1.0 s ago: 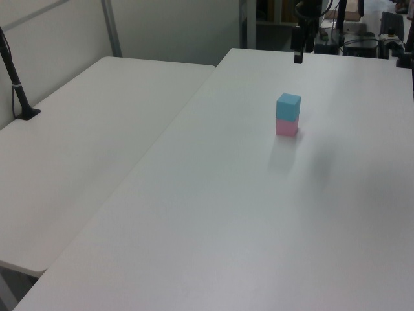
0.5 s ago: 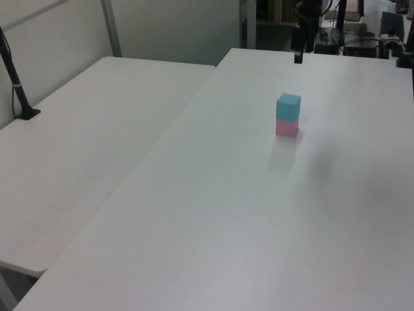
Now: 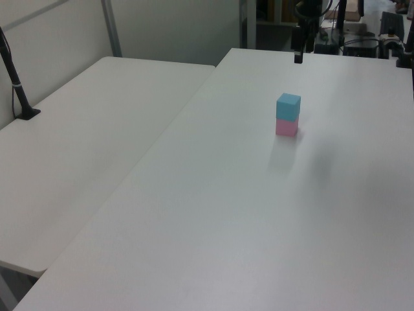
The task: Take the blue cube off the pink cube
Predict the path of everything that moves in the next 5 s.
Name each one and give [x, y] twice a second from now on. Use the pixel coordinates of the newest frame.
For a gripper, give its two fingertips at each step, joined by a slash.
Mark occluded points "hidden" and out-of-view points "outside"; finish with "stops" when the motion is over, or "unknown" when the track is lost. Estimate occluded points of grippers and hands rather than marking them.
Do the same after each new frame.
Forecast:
blue cube: [289, 107] [289, 107] [289, 107] [289, 107] [289, 107] [288, 107] [287, 106] [281, 94] [273, 85] [263, 87] [260, 89]
gripper: [310, 53]/[300, 65] [310, 54]/[299, 66] [295, 64]/[283, 75] [290, 83]/[279, 97] [293, 94]/[283, 110] [292, 100]/[284, 113] [291, 103]/[285, 112] [286, 90]/[280, 99] [277, 79]/[270, 87] [267, 81]/[260, 90] [263, 84]/[256, 94]

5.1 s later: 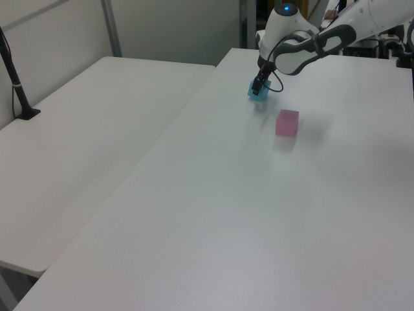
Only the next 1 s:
gripper: [263, 83]/[256, 95] [261, 74]/[250, 88] [279, 49]/[265, 62]

